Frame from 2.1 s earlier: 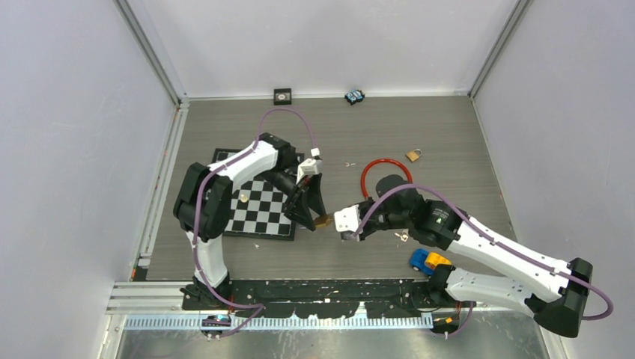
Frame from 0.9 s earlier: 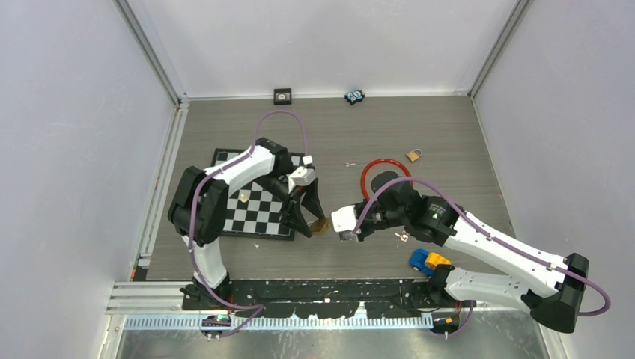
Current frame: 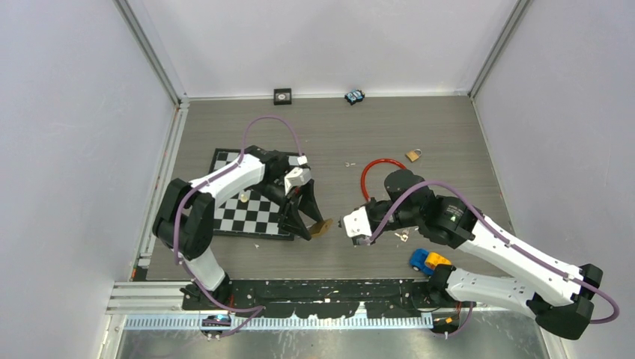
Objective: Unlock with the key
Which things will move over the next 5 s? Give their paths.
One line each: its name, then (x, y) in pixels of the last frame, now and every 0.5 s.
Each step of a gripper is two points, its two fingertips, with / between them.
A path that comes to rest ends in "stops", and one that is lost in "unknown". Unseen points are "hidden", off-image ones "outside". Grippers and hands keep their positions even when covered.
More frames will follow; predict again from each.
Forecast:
large brass padlock: (317, 227) (312, 231) (303, 233) (302, 237) (304, 237) (305, 236) (306, 235) hidden hidden hidden hidden
small silver key on a ring: (339, 224) (343, 217) (344, 207) (345, 213) (345, 216) (336, 219) (328, 221) hidden hidden hidden hidden
robot's left gripper: (322, 223)/(312, 237) (318, 224)/(306, 242) (312, 224)/(298, 245) (312, 228)/(297, 250) (313, 228)/(298, 250) (314, 225)/(300, 247) (313, 224)/(300, 245) (313, 219)/(301, 239) stops
robot's right gripper: (338, 223)/(338, 223) (340, 205)/(340, 205) (345, 197)/(345, 197) (347, 209)/(347, 209) (349, 211)/(349, 211) (340, 215)/(340, 215) (327, 224)/(327, 224) (321, 229)/(321, 229) stops

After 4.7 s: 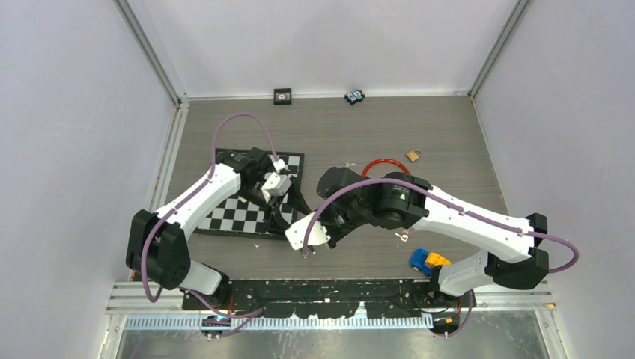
large brass padlock: hidden hidden hidden hidden hidden hidden hidden hidden hidden (304, 221) (310, 196)
small silver key on a ring: hidden hidden hidden hidden hidden hidden hidden hidden hidden (323, 211) (336, 182)
robot's left gripper: (313, 218)/(302, 237) (313, 218)/(302, 237) (313, 217)/(302, 236) (313, 217)/(302, 236) (313, 217)/(303, 235) (312, 218)/(301, 237) (312, 218)/(301, 237) (312, 218)/(301, 237) (312, 218)/(301, 237) (311, 213)/(300, 233) (317, 187)/(306, 209)
robot's right gripper: (318, 225)/(318, 225) (318, 225)/(318, 225) (319, 225)/(319, 225) (319, 225)/(319, 225) (319, 223)/(319, 223) (319, 223)/(319, 223) (318, 224)/(318, 224) (318, 224)/(318, 224) (317, 222)/(317, 222) (336, 195)/(336, 195) (339, 177)/(339, 177)

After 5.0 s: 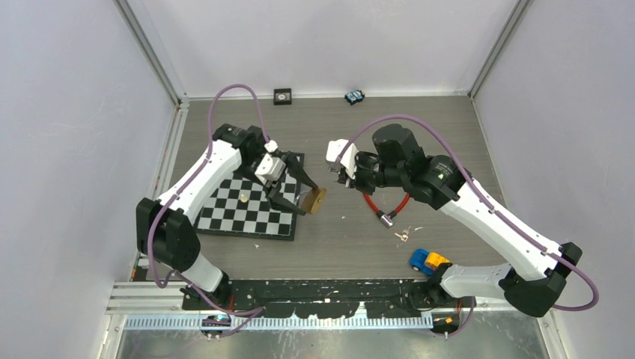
large brass padlock: (310, 199) (315, 157) (309, 168) (312, 189) (325, 211) hidden (328, 214) stops
small silver key on a ring: (335, 182) (340, 172) (339, 174) (344, 178) (357, 178) (362, 177) (356, 174) (354, 166) (352, 160) hidden hidden
robot's left gripper: (317, 190)/(306, 212) (323, 146)/(314, 169) (311, 148)/(313, 169) (303, 184)/(308, 202) (324, 204)/(326, 223) (331, 204)/(332, 223) (327, 162)/(334, 188) (336, 160)/(341, 180) (343, 154)/(345, 172) (347, 156)/(348, 164) (348, 160)/(348, 161)
robot's right gripper: (339, 179)/(339, 179) (343, 170)/(343, 170) (346, 170)/(346, 170) (345, 180)/(345, 180) (364, 174)/(364, 174) (367, 174)/(367, 174) (360, 169)/(360, 169) (356, 160)/(356, 160) stops

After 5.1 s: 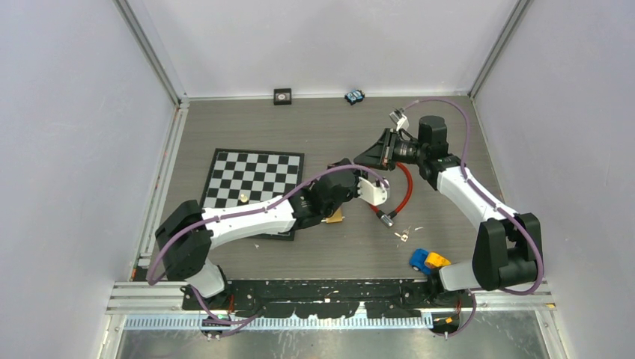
robot's left gripper: (348, 161)/(348, 162) (332, 171)/(332, 171) (337, 208)/(337, 208) (341, 219)/(341, 219) (341, 213)/(341, 214) (342, 209)/(342, 209) (342, 207)/(342, 207) (342, 208)/(342, 208) (342, 208)/(342, 209) (339, 216)/(339, 217) (339, 224)/(339, 224)
robot's right gripper: (356, 160)/(356, 161) (368, 155)/(373, 157) (364, 184)/(366, 176) (349, 209)/(350, 199) (349, 215)/(350, 205) (344, 208)/(345, 203) (344, 205)/(346, 202) (344, 197)/(346, 194) (344, 194)/(347, 191) (347, 181)/(350, 177) (342, 203)/(344, 193)

